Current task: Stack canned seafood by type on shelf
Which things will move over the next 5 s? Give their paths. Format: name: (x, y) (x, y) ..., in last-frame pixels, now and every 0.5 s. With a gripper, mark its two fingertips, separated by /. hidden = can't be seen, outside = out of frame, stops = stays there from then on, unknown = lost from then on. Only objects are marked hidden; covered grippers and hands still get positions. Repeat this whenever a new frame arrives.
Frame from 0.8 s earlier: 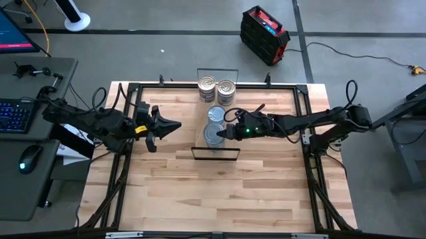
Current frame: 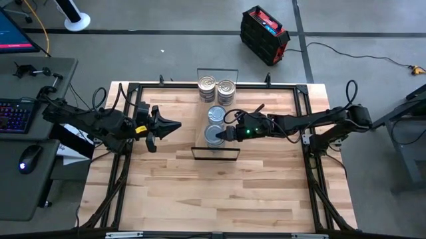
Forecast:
robot's left gripper: (182, 124)/(182, 124) (179, 123)/(179, 123) (177, 122)/(177, 122) (182, 120)/(182, 120) (176, 112)/(176, 112) (167, 123)/(167, 123) stops
robot's right gripper: (216, 136)/(222, 136) (219, 132)/(225, 132) (224, 130)/(230, 129) (249, 130)/(256, 126) (255, 123)/(256, 123) (254, 128)/(254, 128) (262, 146)/(262, 146) (265, 133)/(265, 133) (264, 130)/(264, 130) (263, 133)/(263, 133) (268, 133)/(268, 133)

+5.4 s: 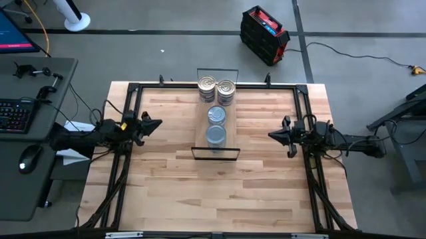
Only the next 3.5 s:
robot's left gripper: (164, 122)/(164, 122) (164, 125)/(164, 125) (168, 135)/(168, 135) stops

